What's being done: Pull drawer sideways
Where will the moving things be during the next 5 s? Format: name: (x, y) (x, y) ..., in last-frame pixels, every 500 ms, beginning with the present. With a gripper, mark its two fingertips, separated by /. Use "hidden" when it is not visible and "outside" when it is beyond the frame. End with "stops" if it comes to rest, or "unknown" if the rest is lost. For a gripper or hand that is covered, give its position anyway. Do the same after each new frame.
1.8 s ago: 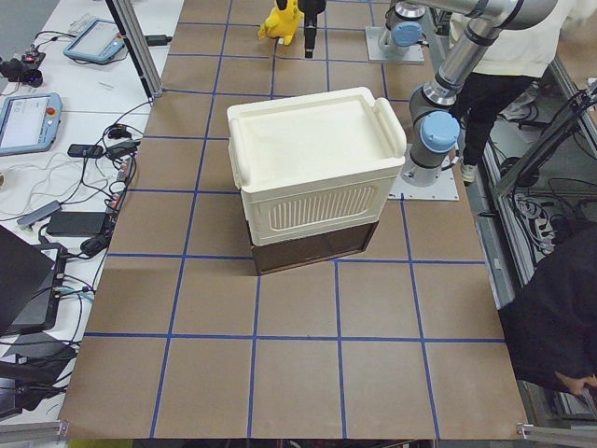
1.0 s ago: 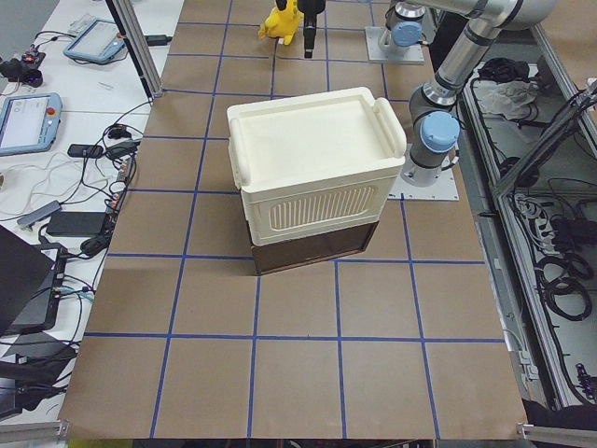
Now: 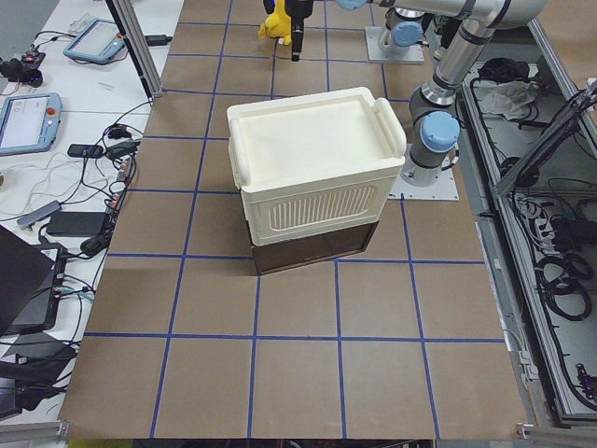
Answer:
black robot gripper: (295, 61)/(296, 57) (294, 83)/(295, 79) (294, 105)/(294, 101) (291, 119)/(291, 115) (286, 131)/(286, 126) (284, 140)/(284, 136) (284, 147)/(284, 143) (284, 154)/(284, 150) stops

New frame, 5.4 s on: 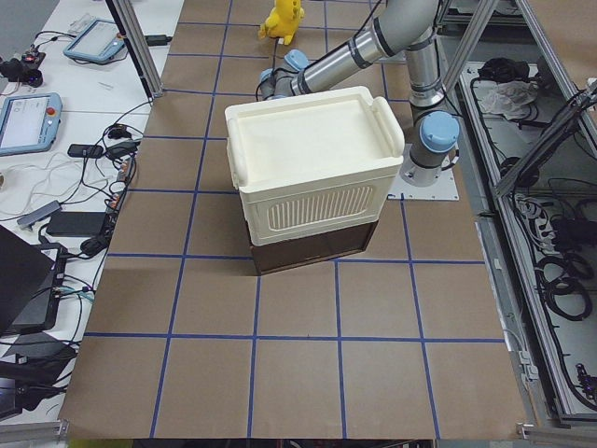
black robot gripper: (284, 154)/(284, 150) (284, 153)/(284, 149) (284, 152)/(284, 148) (284, 151)/(284, 147) (284, 148)/(284, 144) (284, 145)/(284, 141) (284, 141)/(284, 137) (284, 136)/(284, 132) (284, 132)/(284, 128) (283, 125)/(283, 122) (282, 119)/(282, 115)

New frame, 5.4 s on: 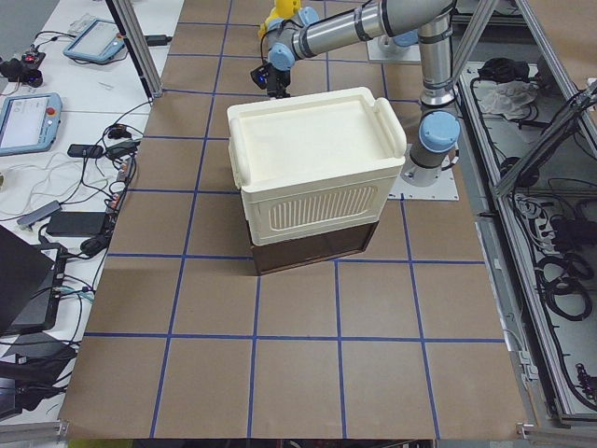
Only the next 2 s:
black robot gripper: (281, 113)/(281, 109) (284, 82)/(284, 78) (287, 61)/(287, 57) (287, 59)/(289, 55) (290, 59)/(292, 53)

